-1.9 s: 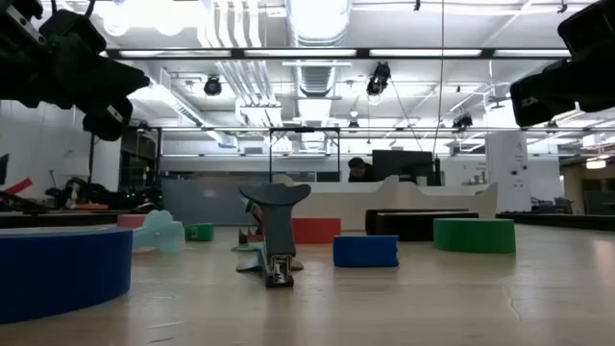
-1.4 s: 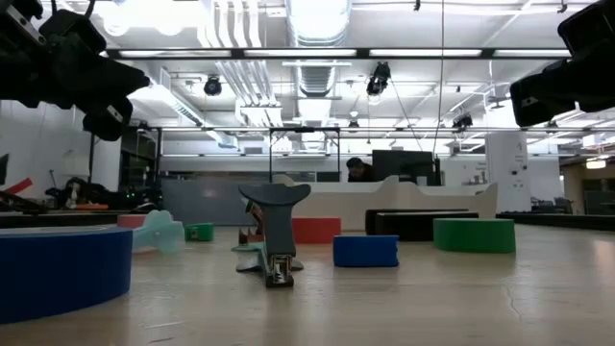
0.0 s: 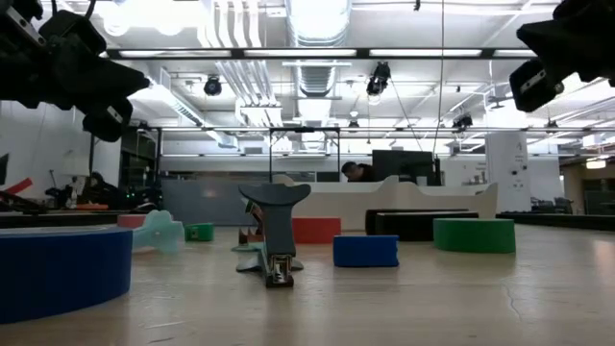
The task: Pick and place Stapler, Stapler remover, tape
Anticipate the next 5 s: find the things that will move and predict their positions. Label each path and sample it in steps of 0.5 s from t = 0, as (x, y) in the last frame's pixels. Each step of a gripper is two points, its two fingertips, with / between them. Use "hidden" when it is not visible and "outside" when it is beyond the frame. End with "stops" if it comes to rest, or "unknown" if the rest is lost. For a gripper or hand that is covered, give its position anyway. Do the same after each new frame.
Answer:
green tape roll: (474, 235) (474, 235) (474, 235) (474, 235) (474, 235) (478, 234) (477, 232) (470, 204) (449, 140) (441, 128) (438, 136)
robot's right gripper: (521, 36)/(521, 36) (502, 116)/(502, 116) (463, 157)/(464, 173) (459, 205)/(464, 211) (469, 236)/(472, 237) (469, 236)/(469, 236) (467, 233)/(467, 233) (460, 210)/(460, 211) (441, 143)/(441, 146) (438, 119)/(439, 121) (437, 136)/(439, 136)

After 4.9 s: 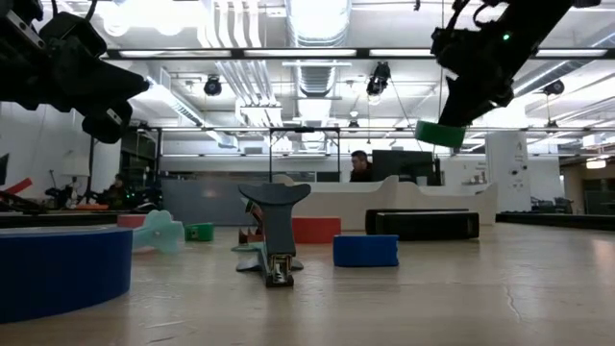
green tape roll: (439, 135) (432, 143) (430, 164) hidden hidden hidden hidden hidden hidden hidden hidden
red tape roll: (313, 231) (313, 231) (313, 231) (313, 231) (313, 231) (313, 231) (313, 231) (313, 231) (313, 231) (313, 231) (321, 212)
robot's right gripper: (438, 135)/(440, 135) (436, 141)/(439, 140) (434, 163)/(438, 163) (432, 197)/(435, 196) (427, 201)/(431, 199) (418, 185)/(432, 181) (373, 155)/(383, 156) (340, 123)/(340, 132) (321, 181)/(318, 183) (307, 238)/(303, 232) (314, 227)/(313, 226)

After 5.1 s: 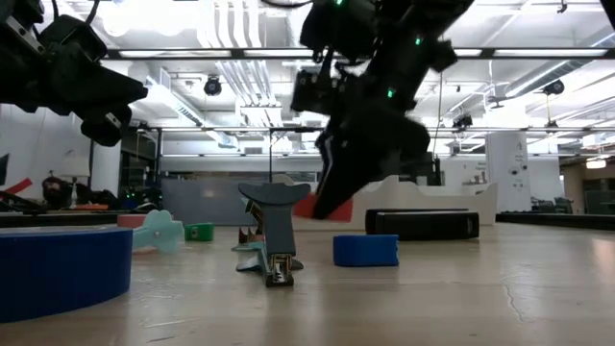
red tape roll: (323, 208) (355, 134) (400, 115) (428, 150) hidden hidden hidden hidden hidden hidden hidden
robot's right gripper: (318, 214)/(317, 213) (347, 127)/(348, 125) (387, 117)/(390, 116) (416, 156)/(419, 156) (427, 195)/(431, 194) (430, 209)/(433, 208) (428, 205)/(438, 201) (420, 181)/(433, 176) (391, 144)/(398, 146) (410, 154)/(403, 156) (408, 208)/(401, 203)

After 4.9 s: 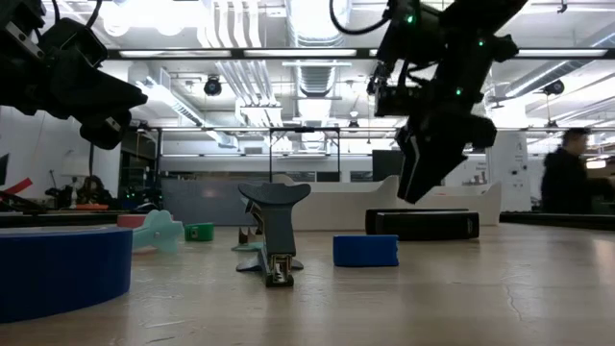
black stapler: (422, 225) (417, 225) (409, 225) (407, 225) (391, 205) (351, 163) (332, 144) hidden hidden hidden hidden
robot's right gripper: (410, 201)/(402, 197) (405, 210)/(398, 205) (399, 222)/(393, 217) (399, 224)/(398, 223) (391, 213)/(390, 213) (332, 143)/(332, 143) (327, 149)/(327, 149) (335, 192)/(335, 191) (329, 210)/(330, 208) (323, 196)/(327, 191) (309, 137)/(309, 140)

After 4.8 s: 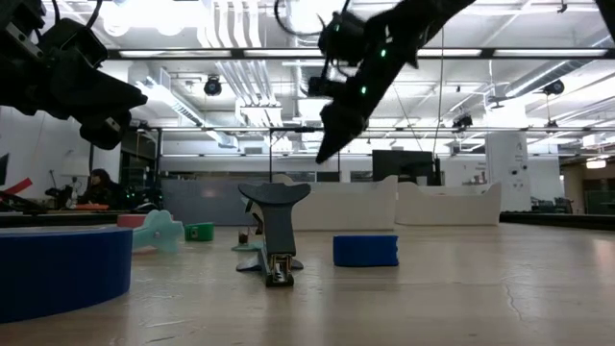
small blue stapler: (365, 251) (365, 251) (365, 251) (365, 251) (365, 251) (365, 249) (350, 239) (325, 158) (329, 169) (333, 181) hidden
robot's right gripper: (318, 161)/(322, 158) (322, 101)/(311, 110) (347, 148)/(333, 149) (369, 248)/(353, 235) (372, 251)/(359, 240) (374, 254)/(366, 248) (358, 243)/(352, 238) (331, 161)/(329, 159) (333, 172)/(334, 170) (333, 182)/(334, 181) (336, 191)/(339, 188)

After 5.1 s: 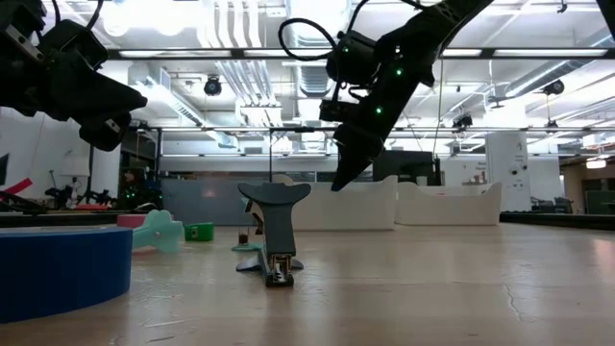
robot's left gripper: (139, 109)/(136, 106) (139, 110)/(136, 106) (139, 110)/(136, 106) (139, 110)/(136, 106) (140, 96)/(137, 91) (144, 99)/(141, 94) (167, 81)/(166, 75) (201, 105)/(202, 98) (203, 153)/(224, 144) (205, 207)/(230, 203) (199, 230)/(225, 227)
robot's right gripper: (334, 189)/(337, 187) (317, 170)/(319, 170) (298, 135)/(297, 137) (314, 122)/(309, 125) (339, 105)/(339, 105) (396, 111)/(396, 111) (409, 105)/(409, 105) (407, 100)/(407, 100) (410, 106)/(410, 106) stops

